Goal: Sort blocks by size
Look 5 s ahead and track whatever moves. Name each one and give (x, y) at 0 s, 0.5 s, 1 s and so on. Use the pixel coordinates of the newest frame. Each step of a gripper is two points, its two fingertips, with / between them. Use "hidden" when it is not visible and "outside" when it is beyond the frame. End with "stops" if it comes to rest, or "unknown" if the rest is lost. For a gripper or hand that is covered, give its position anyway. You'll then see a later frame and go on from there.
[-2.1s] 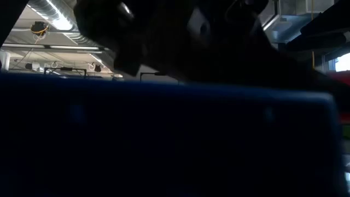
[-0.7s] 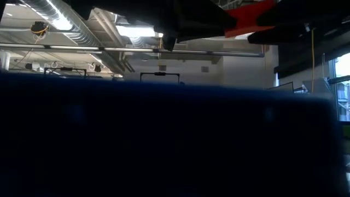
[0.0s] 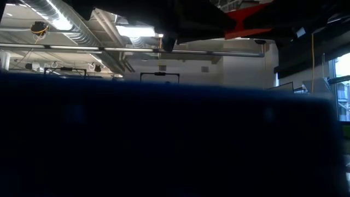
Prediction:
red rectangular block: (250, 21) (251, 22) (253, 42) (256, 62) (258, 82) hidden hidden hidden (260, 103) stops
dark blue rectangular block: (167, 140) (167, 140) (167, 140) (167, 140) (167, 140) (168, 140) (168, 141) (169, 141) (173, 148) (175, 152) (175, 152)
robot's left gripper: (230, 30)/(233, 24) (215, 62)/(222, 53) (216, 69)/(222, 62) (216, 73)/(223, 68) (217, 73)/(223, 67) (215, 76)/(221, 72) (214, 77)/(220, 72) (214, 76)/(221, 72) (214, 76)/(221, 72) (214, 77)/(221, 71) (210, 91)/(217, 85)
robot's right gripper: (244, 26)/(241, 32) (245, 28)/(243, 33) (244, 37)/(245, 40) (247, 71)/(250, 71) (258, 84)/(262, 84) (258, 99)/(263, 100) (255, 101)/(261, 102) (249, 89)/(258, 92) (230, 57)/(236, 65) (222, 49)/(226, 58) (223, 38)/(222, 50)

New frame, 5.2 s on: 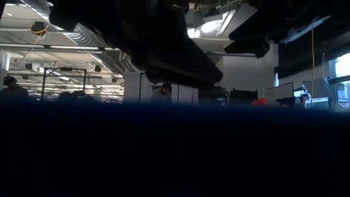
red rectangular block: hidden hidden hidden hidden hidden hidden hidden (237, 53) (239, 48) (242, 41) (246, 40)
robot's left gripper: (214, 85)/(221, 78) (218, 77)/(224, 61) (211, 69)/(214, 40) (211, 70)/(214, 40) (211, 70)/(214, 40) (211, 70)/(214, 40) (210, 68)/(215, 34) (211, 63)/(223, 37) (214, 58)/(225, 34) (213, 59)/(223, 40) (215, 59)/(224, 43)
robot's right gripper: (230, 38)/(226, 51) (311, 30)/(272, 55) outside/(298, 65) outside/(313, 104) outside outside (298, 112)/(279, 111) (261, 64)/(254, 67) (248, 41)/(243, 47) (250, 13)/(248, 17) (251, 39)/(253, 40)

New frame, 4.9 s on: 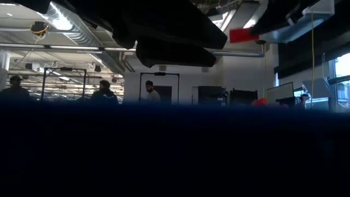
red rectangular block: (244, 35) (257, 70) (272, 89) (274, 94) (273, 101) stops
dark blue rectangular block: (175, 152) (175, 152) (175, 152) (175, 152) (175, 152) (175, 152) (175, 152) (175, 152) (175, 153) (176, 153) (183, 146)
robot's left gripper: (215, 59)/(224, 42) (215, 59)/(224, 43) (215, 59)/(224, 43) (215, 59)/(224, 43) (215, 59)/(223, 43) (214, 56)/(221, 38) (168, 64)/(127, 1) (96, 104)/outside (149, 146)/outside (172, 155)/(92, 124) (186, 132)/(177, 123)
robot's right gripper: (250, 34)/(252, 35) (260, 70)/(263, 69) (274, 89)/(278, 88) (274, 91)/(281, 90) (271, 95)/(278, 93) (253, 73)/(266, 73) (246, 47)/(252, 54) (255, 54)/(259, 60) (254, 61)/(258, 65) stops

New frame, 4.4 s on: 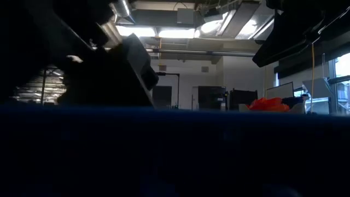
dark blue rectangular block: (175, 154) (182, 148) (189, 141) (191, 139) (191, 139) (191, 139) (195, 95) (208, 42) (212, 25) (218, 23) (221, 23)
robot's left gripper: (164, 159)/(63, 124) (180, 135)/(164, 126) (189, 70)/(193, 47) (186, 60)/(198, 37) (183, 116)/(197, 113) (179, 140)/(191, 147) (185, 142)/(188, 146) (201, 47)/(204, 43) (210, 31)/(214, 25) (204, 41)/(208, 37) (212, 29)/(218, 23)
robot's right gripper: (254, 61)/(259, 65) (254, 61)/(259, 65) (254, 63)/(259, 66) (251, 73)/(256, 74) (251, 72)/(256, 74) (251, 72)/(256, 74) (248, 67)/(250, 71) (258, 9)/(234, 31) outside/(220, 31) (258, 0)/(223, 35) (229, 4)/(213, 25)

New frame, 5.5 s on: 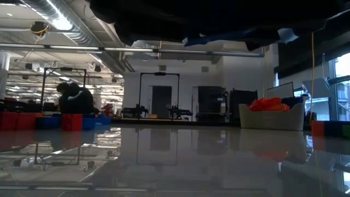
dark blue rectangular block: (223, 23) (236, 14) (244, 46) (250, 76) (254, 94) (254, 97) (255, 100) stops
robot's left gripper: (210, 34)/(222, 20) (180, 48)/(186, 37) (179, 72)/(186, 71) (178, 74)/(183, 75) (176, 76)/(181, 78) (176, 76)/(181, 78) (176, 76)/(181, 78) (175, 59)/(179, 56) (119, 64)/(122, 65) (109, 78)/(113, 83) (104, 89)/(108, 96)
robot's right gripper: (221, 26)/(213, 35) (233, 18)/(233, 20) (241, 50)/(244, 49) (249, 78)/(253, 77) (253, 94)/(258, 93) (252, 97)/(257, 96) (250, 96)/(259, 93) (230, 61)/(237, 63) (242, 48)/(241, 54) (254, 78)/(247, 83) (252, 85)/(246, 88)

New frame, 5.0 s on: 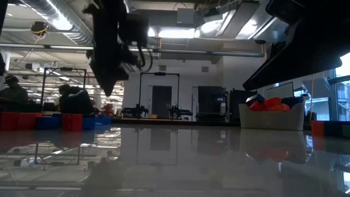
blue block: (100, 121) (100, 121) (102, 121) (107, 123) (126, 125) (139, 126) (139, 126) (139, 126) (152, 103) (164, 79) (174, 60)
robot's left gripper: (104, 89)/(108, 96) (96, 108)/(102, 113) (92, 119)/(97, 124) (100, 123)/(105, 127) (127, 120)/(131, 121) (147, 103)/(146, 102) (148, 105)/(139, 109) (148, 116)/(140, 119) (144, 128)/(135, 131) (143, 128)/(140, 128) (201, 22)/(199, 12)
robot's right gripper: (252, 85)/(246, 88) (252, 85)/(245, 88) (251, 86)/(245, 89) (250, 91)/(245, 92) (250, 91)/(245, 92) (250, 90)/(245, 92) (250, 90)/(245, 92) (250, 90)/(245, 92) (250, 91)/(245, 92) (250, 90)/(245, 92) (245, 81)/(241, 86)

